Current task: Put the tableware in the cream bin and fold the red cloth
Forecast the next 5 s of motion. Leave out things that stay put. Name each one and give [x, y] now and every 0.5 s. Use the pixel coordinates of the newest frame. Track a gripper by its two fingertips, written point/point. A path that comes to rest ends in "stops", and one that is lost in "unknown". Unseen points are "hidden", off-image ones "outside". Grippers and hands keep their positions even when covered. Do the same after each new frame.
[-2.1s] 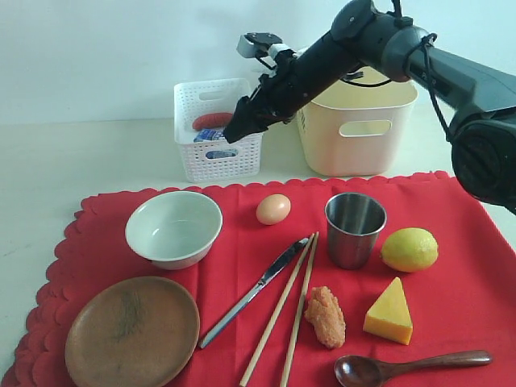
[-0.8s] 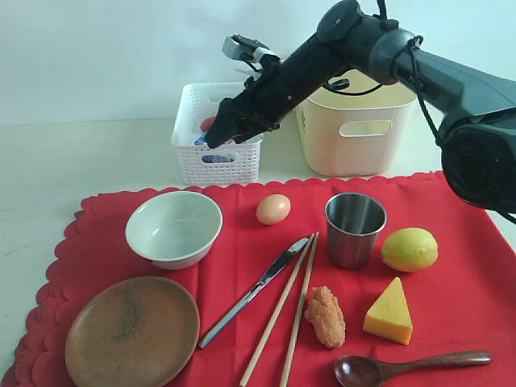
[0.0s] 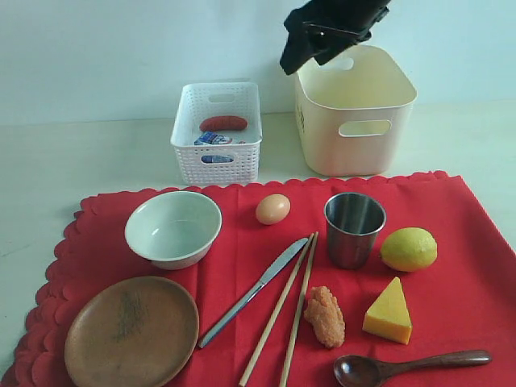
brown egg: [273, 209] [273, 209] [273, 207] [272, 206] [254, 203] [253, 206] [253, 206] [256, 205] [251, 173] [230, 123] [228, 107]
robot's right gripper: [283, 68]/[315, 61] [340, 139]/[370, 121] [300, 184]/[314, 153] [277, 227]/[279, 193] [277, 219]/[278, 211] [245, 211]/[267, 182] [249, 222]/[262, 188] [252, 223]/[258, 196] [250, 206]/[257, 179] [208, 101]/[223, 74] [222, 127]/[234, 102]

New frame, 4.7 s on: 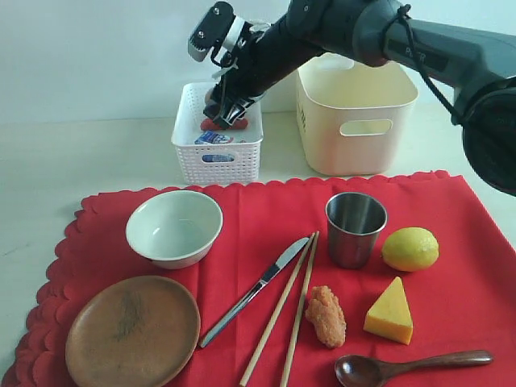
brown egg: [218, 99] [231, 111] [229, 117] [226, 123] [217, 126] [211, 127] stops
robot's right gripper: [209, 115]/[223, 89] [229, 118]/[240, 94] [228, 134]/[240, 114] [224, 133]/[245, 105] [233, 87]/[264, 58] [299, 88]/[343, 70] [344, 112]/[392, 90] [421, 158]/[462, 118] [479, 261]/[487, 202] [430, 269]/[423, 217] [415, 286]/[406, 246]

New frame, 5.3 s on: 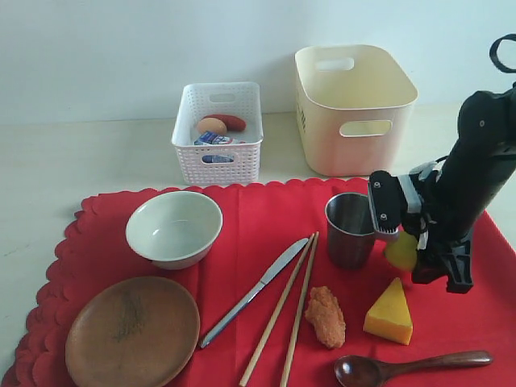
yellow lemon: [410, 249] [446, 170] [382, 148] [312, 131] [241, 114] [237, 116] [238, 120] [238, 124] stops
robot's right gripper: [418, 282]/[408, 243] [457, 206]/[454, 161] [322, 84]/[348, 62] [241, 92]/[262, 77] [224, 134]/[241, 119] [225, 132]/[242, 117] [218, 121]/[248, 98] [254, 89]/[289, 69] [286, 103]/[323, 88] [335, 174]/[377, 148] [302, 288]/[349, 248]

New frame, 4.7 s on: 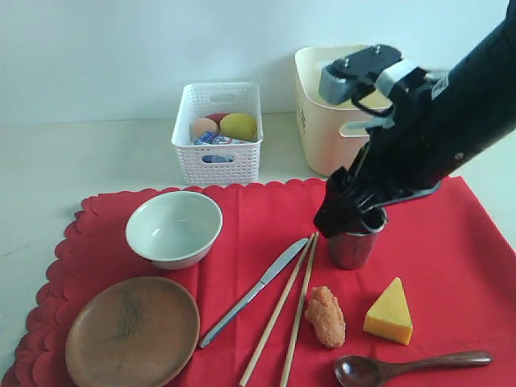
fried chicken piece: [325, 317] [325, 317] [323, 301] [322, 285] [303, 198] [259, 99] [246, 101] [243, 126] [244, 132] stops
robot's right gripper: [319, 226]/[364, 191] [297, 316]/[345, 276] [301, 330]/[336, 302] [307, 331]/[334, 309] [279, 211]/[309, 190] [232, 80]/[258, 63] [233, 107]/[250, 95] [228, 130]/[242, 117] [218, 109]/[251, 83] [249, 79]/[289, 61] [309, 126]/[359, 105]

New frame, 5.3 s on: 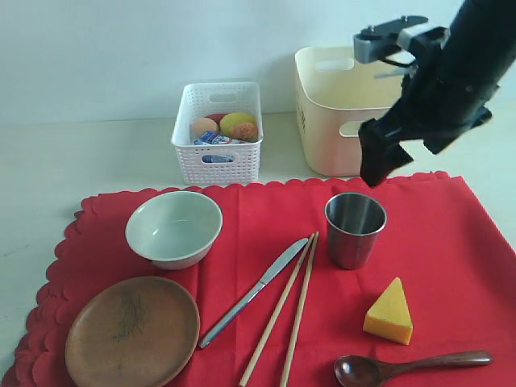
yellow cheese wedge: [389, 314] [389, 314] [389, 314] [389, 314] [398, 309] [417, 263] [364, 154] [278, 86] [239, 98] [227, 125] [218, 145]
robot's right gripper: [365, 179]/[426, 150] [400, 287]/[469, 258] [383, 285]/[451, 262] [343, 314]/[414, 306] [363, 327]/[407, 320] [399, 311]/[443, 297] [332, 150]/[373, 140] [247, 100]/[273, 86] [232, 128]/[247, 107] [235, 143]/[245, 119] [237, 112]/[263, 70]

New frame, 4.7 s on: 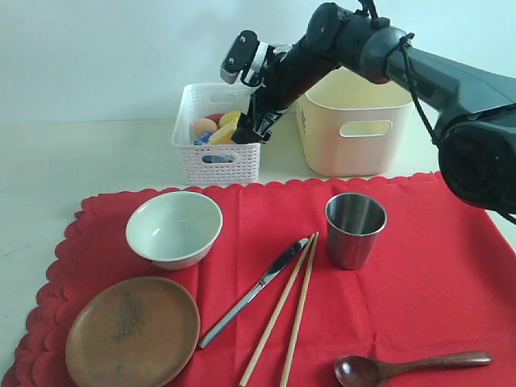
yellow cheese wedge: [224, 134] [210, 147] [198, 149] stops
steel cup: [355, 230] [355, 230] [355, 230] [355, 230] [355, 230] [355, 230] [355, 230] [355, 230] [355, 230] [358, 220] [361, 160]
robot's right gripper: [236, 140]/[254, 100] [256, 93]/[280, 64] [333, 62]/[333, 61] [438, 49]/[438, 48] outside outside [480, 198]/[480, 198] [379, 194]/[422, 181] [349, 215]/[386, 203] [369, 213]/[372, 211] [377, 162]/[379, 161]

